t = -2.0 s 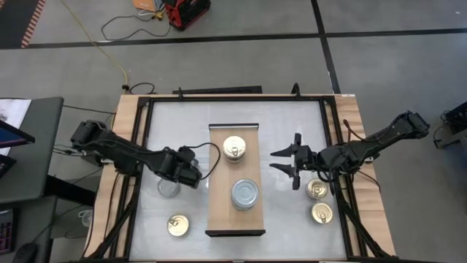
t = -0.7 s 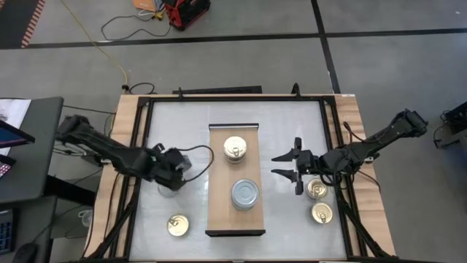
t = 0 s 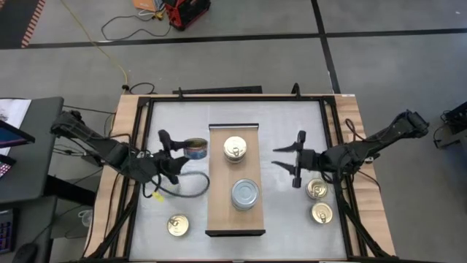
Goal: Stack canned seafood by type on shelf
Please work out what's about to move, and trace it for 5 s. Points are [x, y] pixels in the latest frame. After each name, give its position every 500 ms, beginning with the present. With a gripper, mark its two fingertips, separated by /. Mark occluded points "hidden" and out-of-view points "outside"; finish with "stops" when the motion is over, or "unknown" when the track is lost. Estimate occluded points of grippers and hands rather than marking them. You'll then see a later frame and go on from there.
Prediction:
gold-lid can with blue label: [196, 148] [219, 145] [227, 148] [232, 143] stops
robot's left gripper: [193, 143]/[195, 153] [217, 142]/[216, 149] [225, 144]/[223, 150] [231, 137]/[229, 144] [229, 137]/[226, 145] [226, 134]/[223, 144] [226, 134]/[222, 144] [221, 133]/[216, 144] [216, 129]/[213, 142] [205, 162]/[203, 177] [215, 187]/[211, 203]
robot's right gripper: [271, 163]/[273, 152] [273, 146]/[276, 136] [278, 144]/[281, 134] [275, 147]/[278, 137] [275, 147]/[277, 137] [274, 147]/[277, 137] [273, 147]/[276, 137] [273, 147]/[276, 137] [273, 148]/[276, 139] [286, 172]/[288, 166] [313, 183]/[315, 175]

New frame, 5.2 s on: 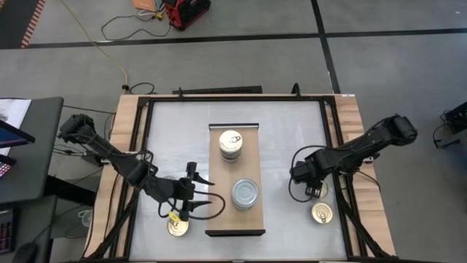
gold-lid can with blue label: [317, 189] [309, 183] [304, 179] [304, 178] [304, 178] [300, 172] [298, 169] stops
robot's left gripper: [214, 186]/[212, 202] [207, 187]/[207, 203] [206, 186]/[206, 202] [206, 185]/[206, 201] [205, 182]/[205, 198] [206, 194]/[203, 210] [202, 186]/[200, 202] [199, 178]/[199, 195] stops
robot's right gripper: [315, 182]/[317, 174] [303, 174]/[305, 167] [301, 173]/[303, 167] [300, 171]/[300, 166] [299, 171]/[299, 167] [299, 166]/[299, 166] [301, 149]/[302, 147] [307, 167]/[308, 159] [298, 173]/[300, 158] [297, 173]/[300, 159] [297, 173]/[298, 163]

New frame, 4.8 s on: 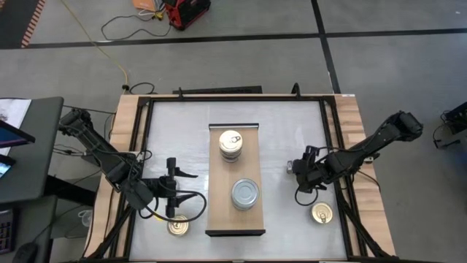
gold-lid can with blue label: [297, 167] [296, 171] [282, 158] [269, 145] [254, 139] [236, 144] [233, 138] stops
robot's left gripper: [198, 178]/[198, 194] [198, 177]/[198, 193] [206, 175]/[205, 191] [198, 150]/[198, 166] [196, 133]/[198, 146] [202, 135]/[204, 148] [203, 131]/[206, 144] [205, 133]/[206, 146] [208, 129]/[210, 142] stops
robot's right gripper: [296, 174]/[299, 161] [296, 174]/[297, 164] [285, 158]/[287, 148] [277, 148]/[279, 140] [255, 145]/[255, 139] [241, 146]/[240, 140] [238, 141]/[237, 133] [238, 145]/[236, 137] [241, 146]/[238, 136] stops

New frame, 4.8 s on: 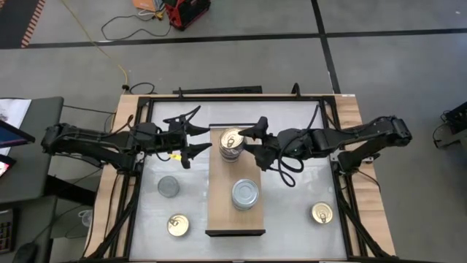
gold-lid can with pink label: [178, 225] [178, 225] [178, 225] [178, 225] [178, 225] [178, 225] [178, 225] [178, 216] [179, 194] [180, 172] [180, 172]
silver can: [169, 186] [169, 186] [169, 186] [169, 186] [169, 186] [169, 186] [169, 186] [167, 185] [164, 182] [161, 179] [161, 179]
robot's left gripper: [210, 130]/[212, 143] [210, 130]/[212, 143] [211, 132]/[211, 145] [200, 148]/[198, 162] [175, 161]/[178, 171] [173, 174]/[175, 184] [179, 204]/[178, 215] [181, 199]/[181, 211] [169, 163]/[174, 173] [169, 155]/[175, 163] [174, 158]/[177, 163]
robot's right gripper: [242, 146]/[239, 132] [242, 145]/[239, 130] [242, 145]/[240, 129] [254, 145]/[254, 128] [274, 151]/[278, 136] [263, 163]/[268, 148] [269, 157]/[276, 143] [272, 153]/[279, 139] [272, 162]/[278, 147] [270, 165]/[276, 150] [269, 171]/[274, 156]

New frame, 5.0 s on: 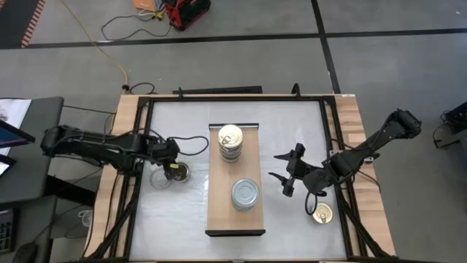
gold-lid can with pink label: [180, 172] [180, 172] [180, 172] [182, 170] [191, 161] [194, 159] [193, 158] [189, 155] [185, 151] [183, 149] hidden
robot's left gripper: [174, 158]/[177, 163] [176, 158]/[177, 160] [178, 158]/[180, 161] [182, 158]/[183, 159] [180, 148]/[180, 148] [184, 151]/[185, 152] [182, 151]/[186, 154] [177, 154]/[177, 154] [177, 146]/[177, 146] [179, 147]/[182, 151] [179, 145]/[190, 154]

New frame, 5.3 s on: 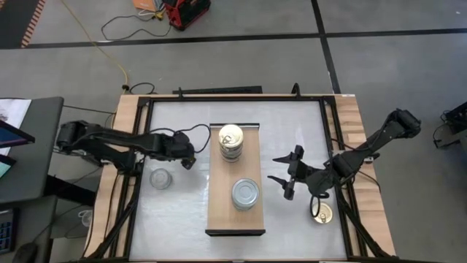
gold-lid can with pink label: hidden hidden hidden hidden hidden hidden hidden [186, 129] [190, 129] [193, 136] [203, 133]
robot's left gripper: [178, 145]/[189, 154] [178, 140]/[183, 145] [170, 140]/[177, 144] [172, 138]/[186, 143] [168, 131]/[183, 135] [175, 133]/[184, 136] [176, 130]/[183, 135] [185, 124]/[191, 133] [189, 122]/[193, 131] [192, 136]/[194, 142] [206, 135]/[208, 140]
robot's right gripper: [268, 175]/[273, 159] [268, 176]/[273, 160] [268, 177]/[273, 161] [268, 179]/[272, 162] [269, 183]/[272, 166] [270, 187]/[273, 169] [272, 189]/[274, 171] [274, 176]/[277, 158] [282, 152]/[288, 135] [280, 137]/[288, 121] [273, 128]/[281, 114]

